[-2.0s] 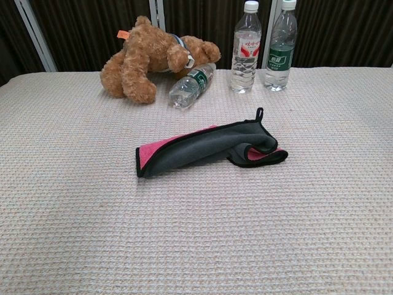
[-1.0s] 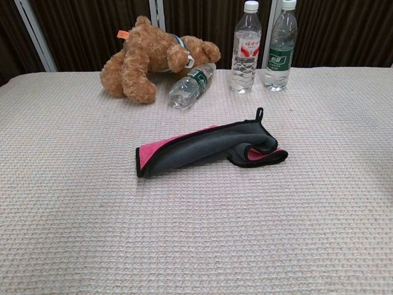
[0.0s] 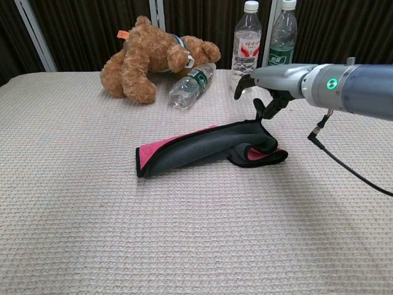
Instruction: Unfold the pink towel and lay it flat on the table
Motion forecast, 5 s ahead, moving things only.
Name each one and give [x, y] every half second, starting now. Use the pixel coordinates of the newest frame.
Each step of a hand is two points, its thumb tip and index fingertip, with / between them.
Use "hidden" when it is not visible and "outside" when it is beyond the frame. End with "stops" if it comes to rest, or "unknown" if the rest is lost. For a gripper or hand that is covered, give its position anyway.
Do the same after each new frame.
pink and grey towel: [212, 147] [212, 147] [212, 148] [211, 148] [211, 148] [212, 148] [212, 148] [222, 136] [228, 123] [226, 100] [219, 56]
left robot hand: outside outside outside outside outside outside outside outside outside [23, 110]/[22, 84] [42, 147]/[58, 81]
right robot hand: [256, 100]/[236, 98] [257, 114]/[241, 117] [257, 119]/[243, 126] [258, 127]/[243, 126] [260, 138]/[244, 127] [259, 135]/[249, 128] [260, 133]/[251, 127] [266, 101]/[255, 92] [265, 61]/[254, 50] [255, 49]/[243, 36] outside

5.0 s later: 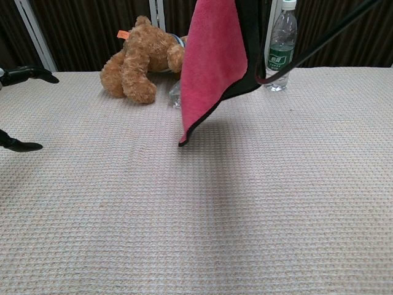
pink and grey towel: [219, 56] [251, 44] [276, 40] [273, 52] [251, 57] [228, 65] [213, 55] [211, 55] [212, 51] [209, 55] [208, 61]
left robot hand: [42, 147]/[58, 81] [58, 149]/[76, 84] [60, 147]/[77, 82] [76, 141]/[90, 77] [97, 133]/[107, 68] [98, 133]/[107, 68] [127, 110]/[128, 35] [172, 95]/[171, 15] [174, 110]/[174, 34] [182, 110]/[181, 35] [183, 97]/[178, 20]

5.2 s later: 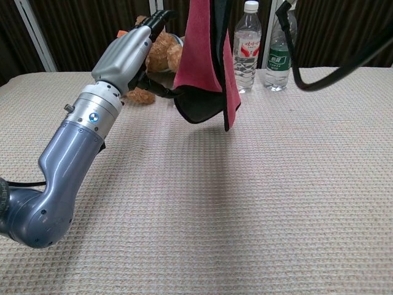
pink and grey towel: [208, 63] [194, 61] [197, 63] [193, 63] [180, 61] [178, 57] [180, 54] [181, 52] [186, 53] [199, 61] [200, 64]
left robot hand: [183, 92]/[176, 14] [187, 111]/[183, 38] [186, 91]/[183, 16] [179, 76]/[169, 0] [152, 64]/[135, 0] [138, 48]/[126, 0] [127, 35]/[121, 1] [123, 30]/[122, 6] [125, 30]/[127, 14] [128, 24]/[131, 9] [139, 18]/[143, 5]

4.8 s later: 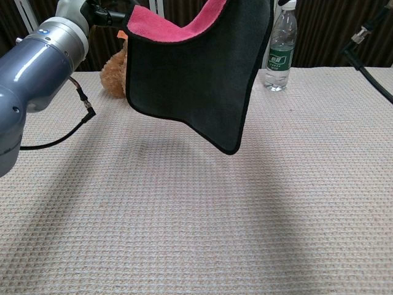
pink and grey towel: [200, 63] [201, 65] [211, 57] [222, 50] [244, 80] [245, 118] [239, 146] [233, 167] [228, 182] [225, 194] [225, 203]
left robot hand: [131, 22]/[135, 6] [152, 12]/[155, 2] [174, 7]/[177, 0] [197, 14]/[198, 6] [201, 67]/[203, 57] [190, 107]/[190, 95] [168, 140]/[171, 126] [155, 160]/[160, 145] [144, 177]/[150, 161] [139, 194]/[147, 177] [143, 208]/[150, 190]
right robot hand: outside outside outside outside [283, 9]/[276, 6] [298, 79]/[291, 73] [316, 122]/[306, 116] [320, 146]/[308, 141] [324, 171]/[313, 166] [328, 192]/[317, 187] [329, 206]/[319, 202]

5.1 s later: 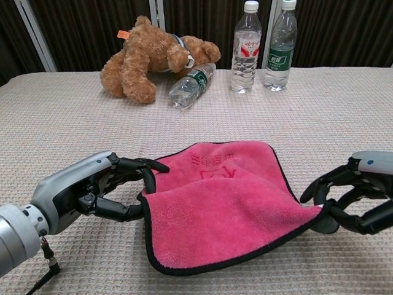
pink and grey towel: [225, 205] [225, 213] [226, 220] [226, 223] stops
left robot hand: [144, 211]/[151, 193] [144, 222]/[152, 204] [151, 231]/[164, 199] [139, 204]/[157, 156] [114, 150]/[138, 120] [109, 148]/[136, 135] [129, 183]/[140, 156] [140, 177]/[145, 155] [156, 178]/[160, 161] [146, 178]/[152, 157] [144, 180]/[153, 158]
right robot hand: [330, 209]/[319, 205] [327, 225]/[315, 219] [326, 247]/[292, 196] [330, 249]/[290, 173] [343, 212]/[302, 135] [364, 178]/[330, 108] [371, 173]/[342, 105] [369, 171]/[343, 103] [369, 167]/[344, 103] stops

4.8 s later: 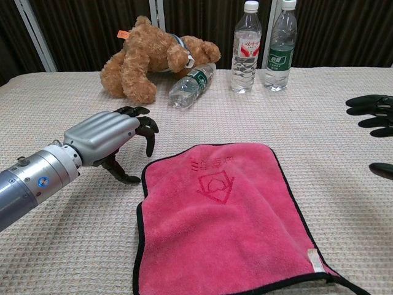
pink and grey towel: [225, 224] [225, 224] [226, 224] [225, 224] [222, 222] [220, 221] [216, 220] [211, 218] stops
left robot hand: [140, 180]/[149, 156] [151, 180]/[159, 161] [155, 177]/[160, 160] [151, 168]/[155, 163] [137, 164]/[141, 159] [130, 162]/[135, 157] [125, 159]/[130, 154] [119, 161]/[125, 155] [115, 169]/[128, 149] [109, 170]/[143, 119] [103, 153]/[131, 101]
right robot hand: [370, 167]/[346, 103] [370, 168]/[346, 104] [368, 171]/[344, 107] [368, 174]/[343, 108] [369, 174]/[344, 108] [369, 176]/[343, 109] [369, 176]/[343, 109] [367, 177]/[341, 111] [366, 178]/[341, 111] [366, 178]/[341, 111] [368, 175]/[343, 108]

